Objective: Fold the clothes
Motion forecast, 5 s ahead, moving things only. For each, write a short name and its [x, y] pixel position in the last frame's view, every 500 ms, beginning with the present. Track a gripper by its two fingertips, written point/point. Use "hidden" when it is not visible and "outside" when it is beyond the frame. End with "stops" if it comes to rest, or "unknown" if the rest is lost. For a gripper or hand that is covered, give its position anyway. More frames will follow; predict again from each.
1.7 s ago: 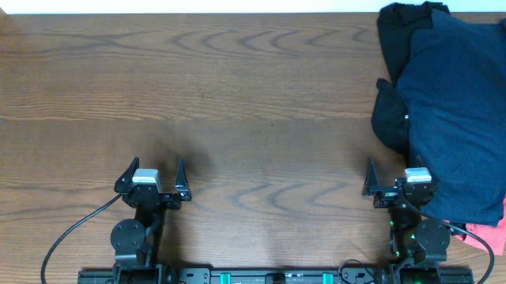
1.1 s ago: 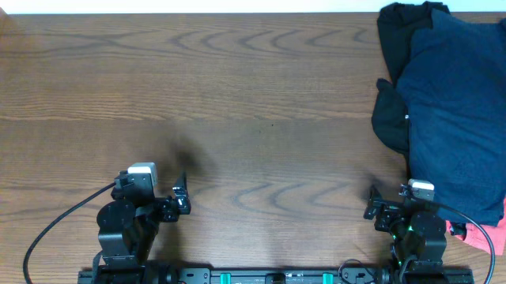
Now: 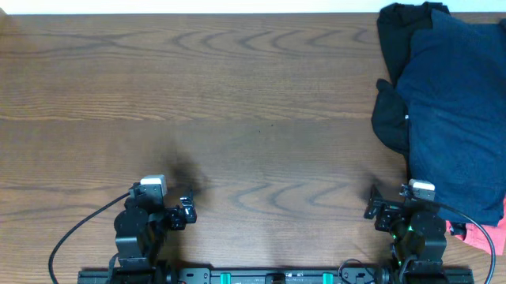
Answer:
navy blue shorts: [457, 126] [457, 126] [457, 126] [457, 126] [457, 126] [457, 126] [457, 126] [457, 126] [458, 125] [455, 121] [396, 112]
robot's left gripper: [152, 183]/[191, 185] [150, 181]/[190, 183] [150, 181]/[190, 183] [150, 181]/[190, 183] [145, 173]/[187, 174] [140, 159]/[184, 156] [138, 151]/[183, 148] stops
robot's right gripper: [375, 186]/[415, 194] [375, 186]/[415, 194] [376, 187]/[418, 194] [377, 186]/[419, 193] [378, 173]/[420, 180] [384, 130]/[429, 137] [485, 119]/outside [494, 146]/outside [501, 157]/[502, 158] [501, 128]/[501, 128] [361, 111]/[361, 111]

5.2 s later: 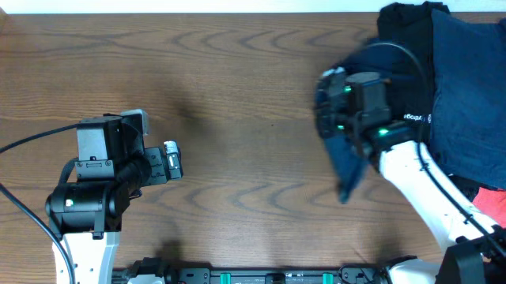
navy blue shorts: [361, 106] [312, 115] [312, 115] [312, 115] [316, 114] [320, 113] [323, 113] [323, 115] [323, 117] [328, 121] [342, 127]
robot's left gripper: [138, 151]/[183, 148] [142, 143]/[186, 140] [199, 141]/[222, 137] [252, 157]/[270, 156] [263, 163]/[278, 163] [270, 165]/[271, 165] [343, 151]/[344, 151] [358, 120]/[359, 120] [350, 114]/[350, 115] [346, 115]/[355, 121] [290, 142]/[323, 154]
robot's right gripper: [313, 107]/[319, 105] [333, 103]/[372, 96] [404, 110]/[450, 118] [407, 115]/[450, 123] [407, 116]/[449, 123] [410, 116]/[446, 122] [394, 119]/[427, 124] [351, 154]/[381, 152] [331, 154]/[359, 145] [358, 137]/[358, 137] [429, 154]/[429, 154]

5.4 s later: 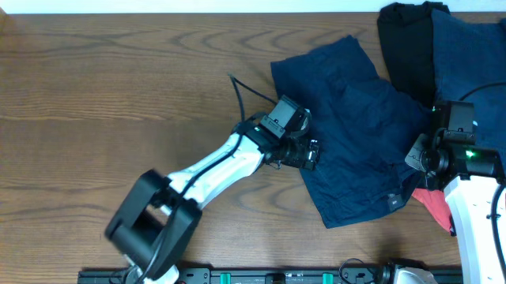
navy blue shorts: [353, 133] [352, 133] [340, 129] [321, 126] [318, 130] [312, 129] [282, 123] [253, 118] [233, 115] [230, 117] [226, 118]
robot's left gripper: [292, 149]/[322, 158] [308, 166]/[313, 167] [255, 139]/[255, 139] [169, 84]/[188, 75] [228, 158]/[249, 151] [248, 184]/[268, 181] [235, 183]/[235, 183] [141, 113]/[172, 92] [186, 182]/[218, 169] [212, 198]/[216, 196] [191, 201]/[191, 201]
robot's right gripper: [432, 159]/[432, 159] [431, 160]/[431, 160] [414, 174]/[415, 174] [371, 168]/[384, 174] [382, 142]/[400, 149] [386, 143]/[404, 150] [386, 143]/[403, 149] [381, 136]/[400, 143] [364, 127]/[386, 132] [356, 123]/[377, 127] [321, 101]/[345, 101]

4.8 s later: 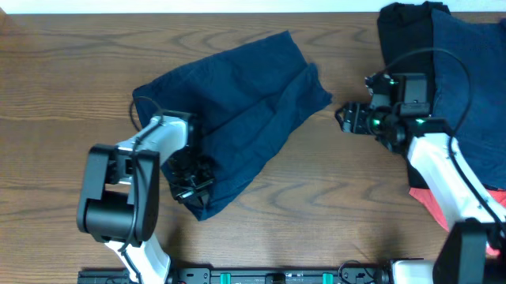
navy blue shorts: [228, 118] [224, 118] [220, 118] [220, 118] [220, 118] [220, 118] [226, 119] [238, 120] [242, 114] [240, 106] [238, 95]
robot's left gripper: [206, 206]/[207, 205] [182, 198]/[183, 198] [181, 197]/[182, 197] [181, 197]/[182, 197] [181, 197]/[182, 196] [181, 197]/[182, 196] [177, 195]/[177, 195] [167, 205]/[168, 204] [164, 171]/[165, 171] [148, 109]/[148, 109] [139, 82]/[140, 81]
robot's right gripper: [336, 112]/[360, 115] [312, 110]/[332, 110] [308, 98]/[325, 98] [303, 109]/[321, 108] [307, 111]/[326, 110] [315, 112]/[315, 112] [342, 124]/[342, 124] [370, 182]/[370, 182] [363, 88]/[363, 88] [345, 60]/[345, 60] [324, 34]/[324, 34]

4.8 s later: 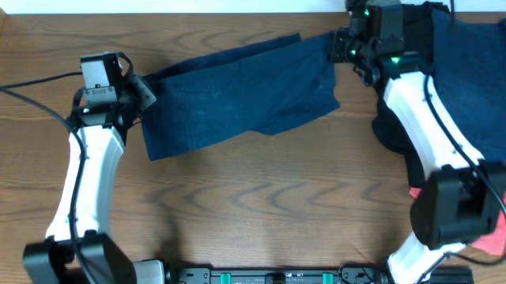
navy blue shorts: [239, 95] [236, 94] [236, 94] [236, 94] [236, 99] [275, 117] [275, 117] [275, 117] [268, 114] [259, 110] [259, 110]
robot's left gripper: [138, 86]/[139, 86] [125, 74]/[149, 60] [146, 116]/[170, 99] [151, 127]/[175, 112] [153, 131]/[174, 119] [145, 111]/[169, 100] [157, 88]/[185, 84] [188, 93]/[198, 93] [179, 64]/[180, 64] [168, 83]/[188, 76] [169, 89]/[189, 82]
robot's right gripper: [333, 36]/[333, 36] [301, 38]/[318, 36] [313, 84]/[346, 84] [317, 107]/[340, 105] [329, 125]/[329, 125] [351, 138]/[382, 140] [346, 101]/[384, 101] [345, 103]/[382, 103] [345, 85]/[378, 85] [330, 77]/[353, 76] [329, 84]/[348, 84]

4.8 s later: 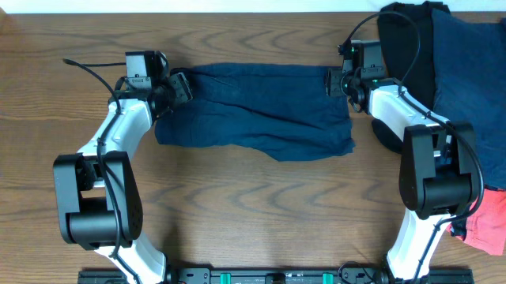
navy blue shorts: [259, 110] [259, 110] [259, 110] [272, 99] [276, 96] [274, 97] stops
robot's left gripper: [169, 89]/[189, 82] [169, 89]/[189, 82] [169, 89]/[189, 82] [163, 79]/[183, 72] [171, 85]/[191, 80] [205, 86]/[226, 90] [210, 77]/[230, 82] [201, 81]/[221, 82] [185, 76]/[205, 74] [199, 60]/[223, 60] [212, 106]/[235, 108]
robot's right gripper: [327, 78]/[346, 77] [329, 86]/[348, 86] [335, 85]/[335, 85] [348, 38]/[348, 38] [333, 74]/[366, 79] [330, 108]/[359, 110] [303, 123]/[328, 120] [318, 152]/[343, 150] [320, 157]/[347, 155] [314, 117]/[343, 115] [336, 104]/[369, 110]

